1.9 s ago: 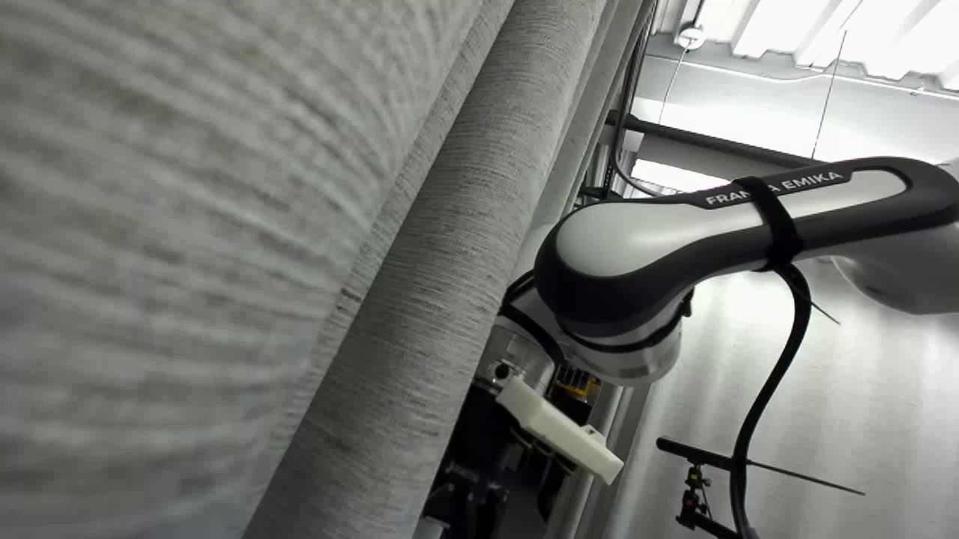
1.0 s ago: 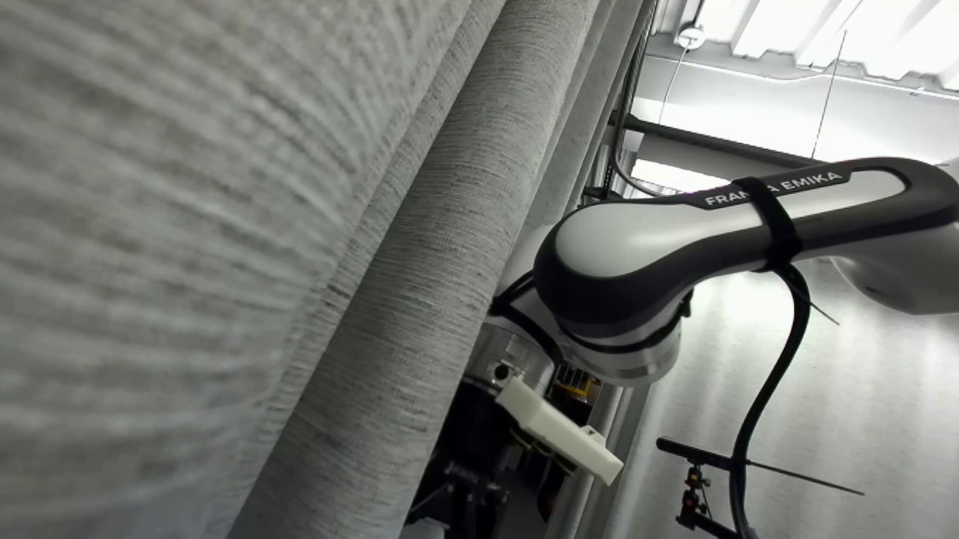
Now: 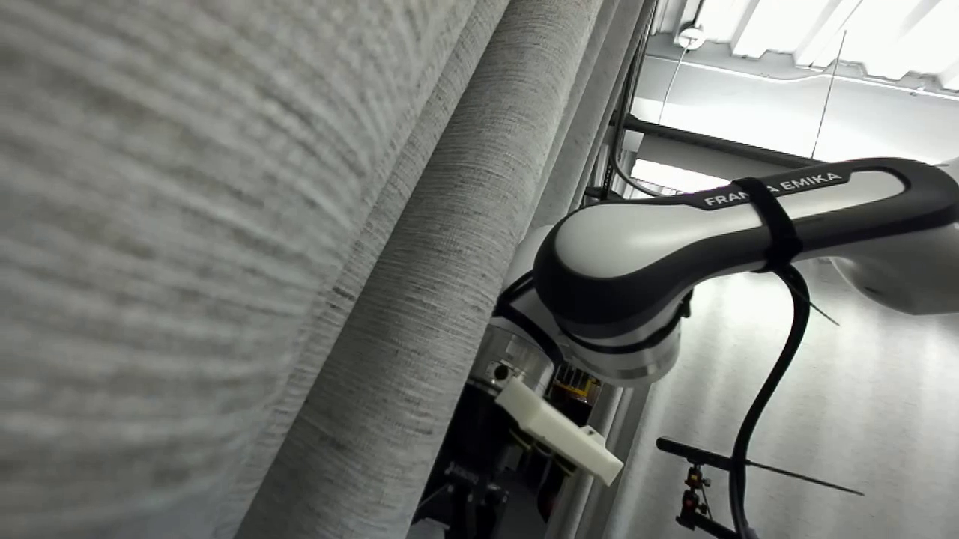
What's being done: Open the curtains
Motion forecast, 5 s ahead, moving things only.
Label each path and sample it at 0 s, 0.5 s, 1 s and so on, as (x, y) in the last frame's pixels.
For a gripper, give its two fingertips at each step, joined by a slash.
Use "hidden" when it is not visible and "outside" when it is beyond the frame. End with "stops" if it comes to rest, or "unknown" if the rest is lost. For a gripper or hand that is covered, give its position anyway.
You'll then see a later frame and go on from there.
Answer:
black robot gripper: (387, 538)/(447, 538) (399, 520)/(455, 538) (420, 484)/(469, 509) (423, 480)/(472, 506) (420, 475)/(470, 505) (417, 467)/(467, 505) (417, 466)/(465, 505) (421, 465)/(470, 502) (460, 428)/(509, 466) (479, 401)/(508, 436) (499, 375)/(507, 407)

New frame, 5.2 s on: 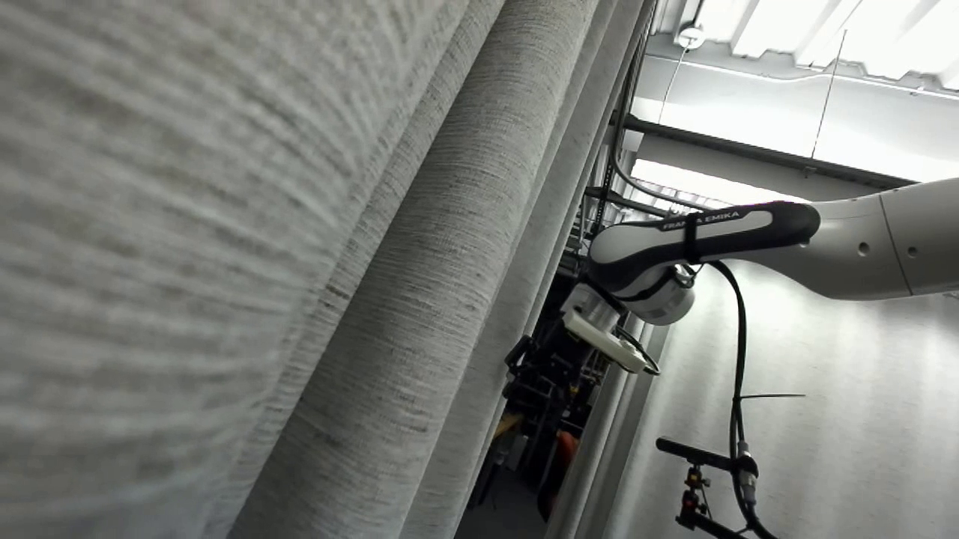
black robot gripper: (506, 364)/(506, 395) (510, 359)/(511, 389) (509, 361)/(514, 389) (500, 370)/(514, 393) (498, 354)/(516, 373) (506, 329)/(523, 346) (503, 318)/(518, 332) (501, 314)/(512, 326) (502, 311)/(512, 321) (516, 305)/(524, 316) (526, 298)/(533, 308)

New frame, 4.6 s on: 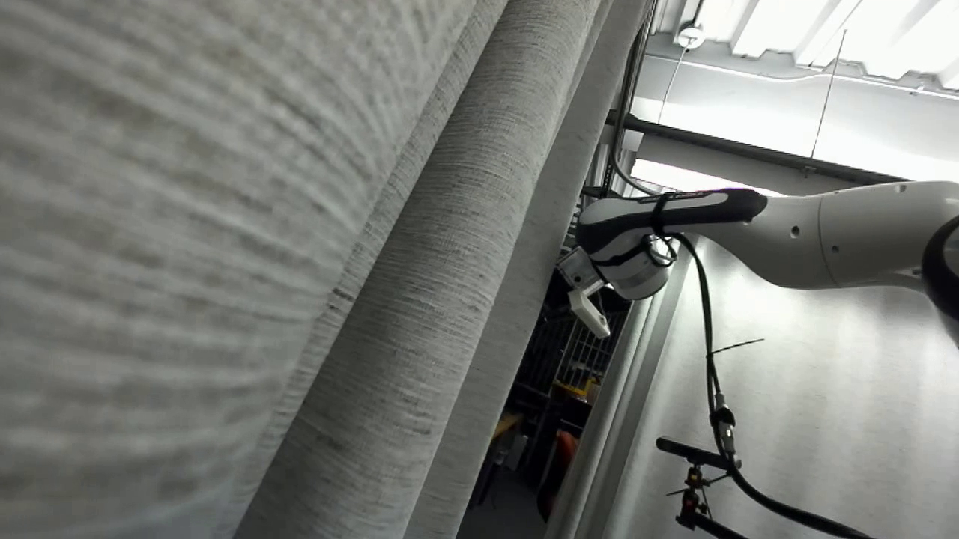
grey curtain: (282, 255) (285, 257) (287, 259) (286, 257) (285, 255) (282, 255) (285, 255) (293, 256) (304, 258) stops
black robot gripper: (518, 304)/(526, 314) (528, 296)/(535, 306) (535, 288)/(540, 297) (532, 278)/(536, 287) (529, 264)/(532, 272) (535, 242)/(537, 250) (546, 229)/(550, 239) (567, 222)/(571, 233) (592, 216)/(595, 228) (605, 218)/(608, 229) (598, 224)/(601, 235)

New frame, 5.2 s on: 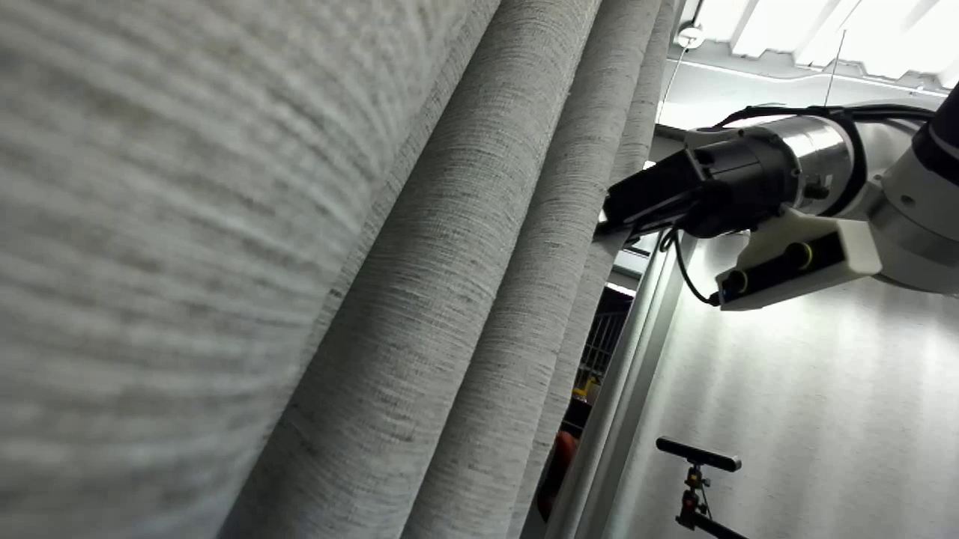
grey curtain: (303, 258) (295, 257) (287, 256) (285, 255) (284, 255) (283, 255) (282, 255) (285, 256) (283, 255) (278, 253) (272, 251)
black robot gripper: (593, 226)/(596, 238) (568, 261)/(573, 271) (457, 538)/(470, 538) outside outside outside (481, 530)/(492, 530) (490, 460)/(498, 465) (490, 400)/(494, 409) (483, 356)/(487, 365) (480, 316)/(482, 325)

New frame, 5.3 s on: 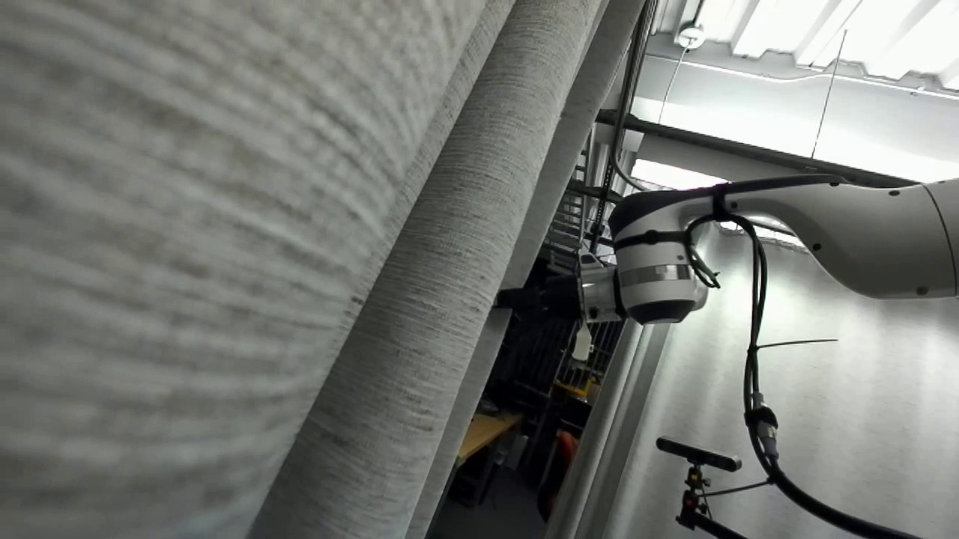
grey curtain: (270, 250) (270, 250) (266, 250) (264, 250) (264, 250) (265, 249) (271, 250) (266, 248) (250, 246) (238, 244) (230, 243)
black robot gripper: (481, 298)/(482, 307) (478, 283)/(478, 292) (467, 289)/(468, 298) (444, 285)/(446, 296) (430, 263)/(433, 274) (431, 234)/(434, 247) (418, 208)/(421, 223) (408, 185)/(412, 201) (390, 148)/(394, 166) (366, 120)/(372, 140) (337, 83)/(343, 99)

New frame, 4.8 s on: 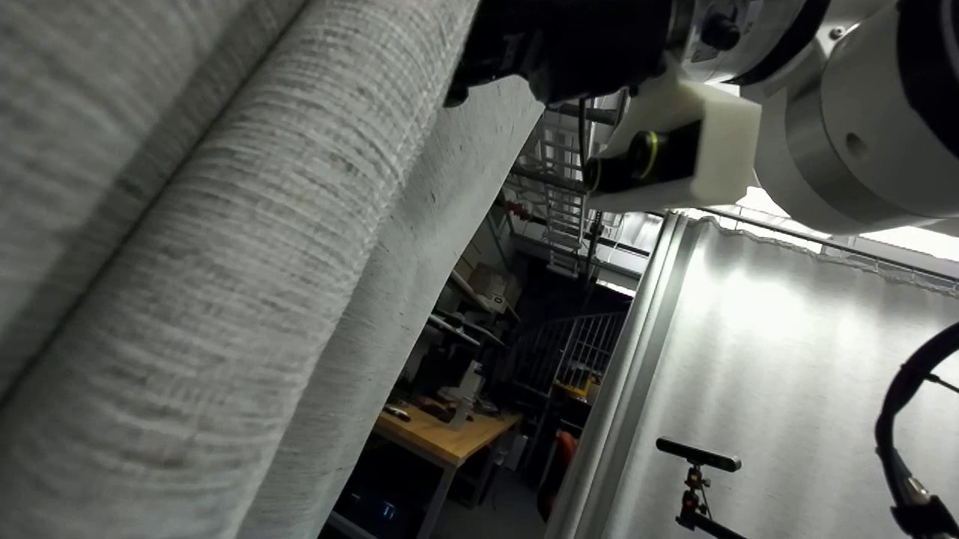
grey curtain: (231, 243) (228, 243) (226, 243) (235, 246) (236, 246) (243, 248) (243, 245) (243, 241) (251, 245) (266, 252) (270, 253)
black robot gripper: (352, 103)/(358, 124) (315, 52)/(321, 62) (277, 0)/(285, 0) outside outside (240, 57)/(247, 82) outside outside outside (378, 537)/(391, 538) (417, 509)/(429, 518)

